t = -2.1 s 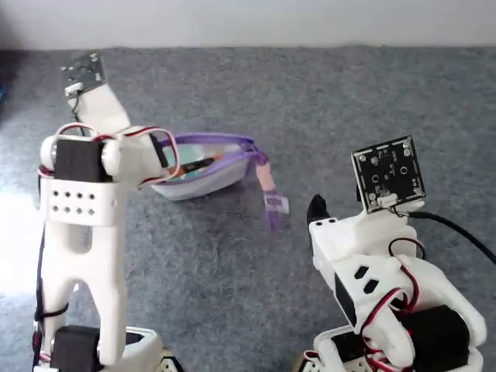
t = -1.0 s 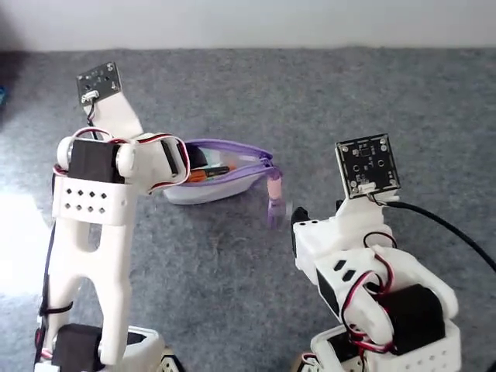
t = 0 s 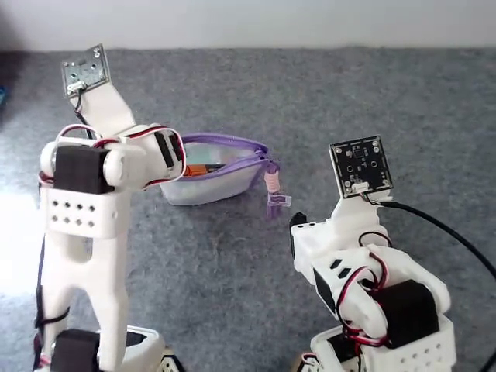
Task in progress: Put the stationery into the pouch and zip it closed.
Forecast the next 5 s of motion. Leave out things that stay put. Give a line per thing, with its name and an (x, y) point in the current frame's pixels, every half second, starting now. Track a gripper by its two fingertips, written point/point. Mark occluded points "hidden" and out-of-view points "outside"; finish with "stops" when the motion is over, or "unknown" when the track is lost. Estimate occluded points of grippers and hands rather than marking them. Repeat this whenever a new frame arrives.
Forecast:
translucent purple zipper pouch: (210, 172) (204, 174) (201, 184) (200, 191) (199, 190) (198, 188) (200, 182) (199, 184) stops
orange and black pen: (208, 168) (203, 169) (199, 181) (199, 188) hidden hidden (215, 169) hidden (216, 167) (218, 172) (218, 172)
mint green eraser: (194, 157) (191, 159) (190, 171) (190, 179) (189, 177) (187, 175) (183, 175) stops
left gripper: (175, 158)/(180, 162) (166, 168)/(171, 172) (162, 183)/(167, 187) (162, 190)/(167, 194) stops
right gripper: (298, 212)/(341, 204) (298, 212)/(341, 204) (297, 207)/(338, 200) (237, 193)/(261, 188) (188, 186)/(200, 182) (185, 177)/(194, 174) (213, 142)/(221, 139) (180, 154)/(189, 151) (209, 156)/(218, 153) (267, 191)/(277, 185) (257, 190)/(272, 179)

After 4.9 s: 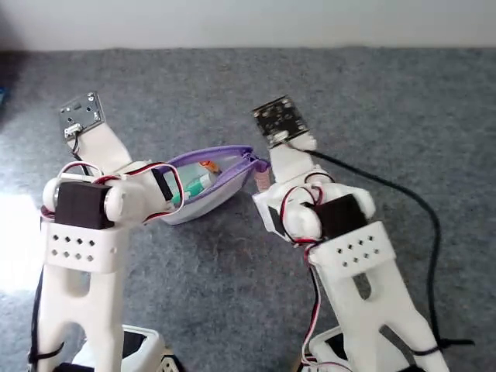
mint green eraser: (184, 177) (184, 177) (184, 176) (184, 175) (184, 176) (184, 176) (185, 177) (186, 179) (187, 177) hidden (185, 200)
left gripper: (162, 187)/(167, 191) (162, 187)/(167, 191) (162, 187)/(167, 191) (162, 187)/(167, 191) (162, 187)/(167, 191) (162, 187)/(167, 191) (161, 186)/(167, 191) (159, 185)/(167, 191) (132, 183)/(181, 178) (127, 198)/(199, 188) (154, 217)/(209, 212)
right gripper: (260, 194)/(273, 184) (249, 175)/(268, 160) (248, 170)/(276, 150) (250, 166)/(284, 146) (251, 177)/(290, 147) (248, 175)/(282, 147) (247, 181)/(275, 161) (247, 187)/(269, 174) (239, 173)/(257, 167) (235, 161)/(252, 156) (242, 168)/(258, 160)

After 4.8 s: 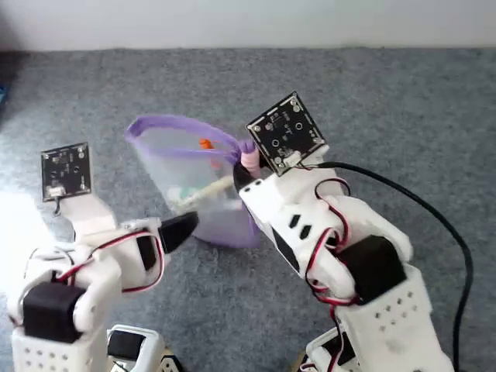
translucent purple zipper pouch: (201, 182) (221, 190) (247, 194) (265, 200) (267, 205) (256, 206) (246, 208) (224, 205) (224, 198) (238, 195) (237, 201)
orange and black pen: (219, 178) hidden (262, 215) (273, 220) (276, 223) (265, 219) (259, 220) (236, 215) (231, 203) hidden hidden
yellow pen: (206, 193) (221, 203) (240, 205) (253, 215) (253, 226) (244, 221) (237, 223) hidden hidden hidden hidden
white pen: (213, 207) (216, 221) (226, 225) (238, 233) (239, 241) hidden (233, 242) hidden hidden hidden hidden
green glue stick: (193, 193) (203, 197) (219, 203) (232, 208) (238, 212) (233, 213) (229, 213) hidden hidden hidden hidden
mint green eraser: (181, 198) (192, 202) (204, 205) hidden hidden (226, 217) (222, 217) hidden hidden hidden hidden
left gripper: (138, 222)/(197, 212) (178, 210)/(226, 211) (190, 207)/(247, 218) (225, 230)/(283, 259) (253, 245)/(309, 285) (217, 228)/(274, 246) (164, 219)/(234, 240) (185, 221)/(248, 252) (173, 218)/(239, 232) (156, 211)/(213, 222) (150, 208)/(203, 225)
right gripper: (237, 162)/(255, 156) (250, 176)/(262, 167) (292, 185)/(302, 177) (312, 209)/(324, 199) (308, 227)/(323, 216) (295, 217)/(312, 206) (274, 217)/(291, 205) (242, 205)/(257, 191) (239, 203)/(255, 188) (243, 208)/(258, 194) (245, 212)/(258, 199)

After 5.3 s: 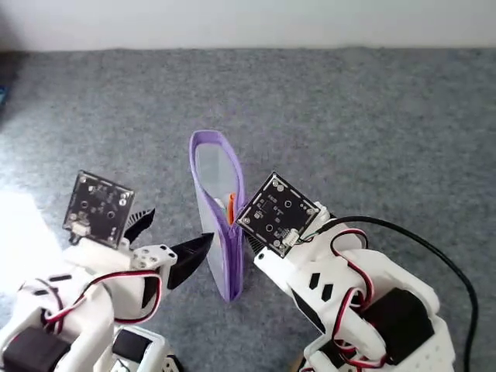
translucent purple zipper pouch: (220, 213) (215, 212) (216, 205) (228, 197) (231, 199) (223, 201) (220, 203) (221, 203) (219, 202) (218, 202) (215, 204)
orange and black pen: (230, 224) (225, 222) (221, 216) (221, 208) hidden (219, 213) hidden hidden hidden hidden (215, 219)
left gripper: (155, 208)/(214, 232) (176, 214)/(230, 238) (185, 213)/(231, 233) (187, 206)/(223, 218) (200, 200)/(230, 213) (202, 195)/(229, 210) (203, 197)/(226, 210) (204, 200)/(225, 211) (200, 206)/(218, 214) (197, 212)/(212, 217) (192, 220)/(204, 223)
right gripper: (243, 214)/(257, 200) (237, 218)/(251, 203) (233, 219)/(247, 205) (235, 217)/(248, 204) (235, 215)/(248, 202) (235, 213)/(247, 200) (235, 213)/(248, 199) (239, 207)/(251, 193) (250, 183)/(261, 172) (260, 160)/(270, 150) (272, 135)/(281, 127)

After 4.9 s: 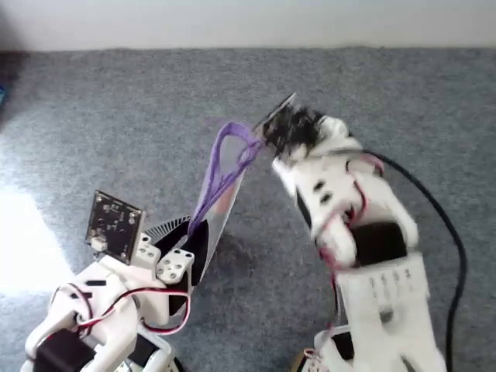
translucent purple zipper pouch: (216, 202) (212, 214) (213, 214) (216, 207) (220, 200) (258, 213) (308, 233) stops
orange and black pen: (216, 218) (212, 226) (213, 224) (217, 217) (221, 210) (268, 221) (328, 239) stops
left gripper: (194, 217)/(206, 220) (184, 233)/(196, 236) (167, 235)/(187, 236) (144, 229)/(179, 226) (121, 222)/(171, 216) (114, 208)/(168, 197) (116, 193)/(167, 179) (116, 198)/(162, 187) (120, 211)/(141, 210) (138, 206)/(144, 206) (150, 215)/(155, 216)
right gripper: (268, 141)/(277, 133) (285, 111)/(294, 104) (313, 114)/(321, 107) (348, 138)/(355, 131) (384, 162)/(390, 156) (397, 190)/(407, 184) (393, 214)/(410, 209) (383, 218)/(403, 216) (365, 226)/(383, 225) (344, 238)/(357, 236) (332, 249)/(341, 245)

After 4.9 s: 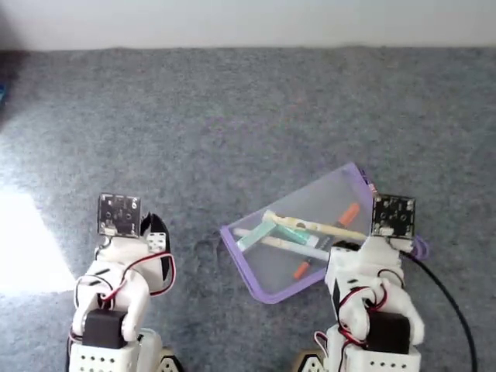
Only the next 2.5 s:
left gripper: (149, 213)/(154, 214) (153, 225)/(158, 225) (153, 225)/(158, 225) (154, 231)/(158, 232) (154, 240)/(159, 240) (154, 248)/(159, 249)
right gripper: (333, 245)/(342, 241) (329, 263)/(336, 260) (328, 267)/(335, 264) stops

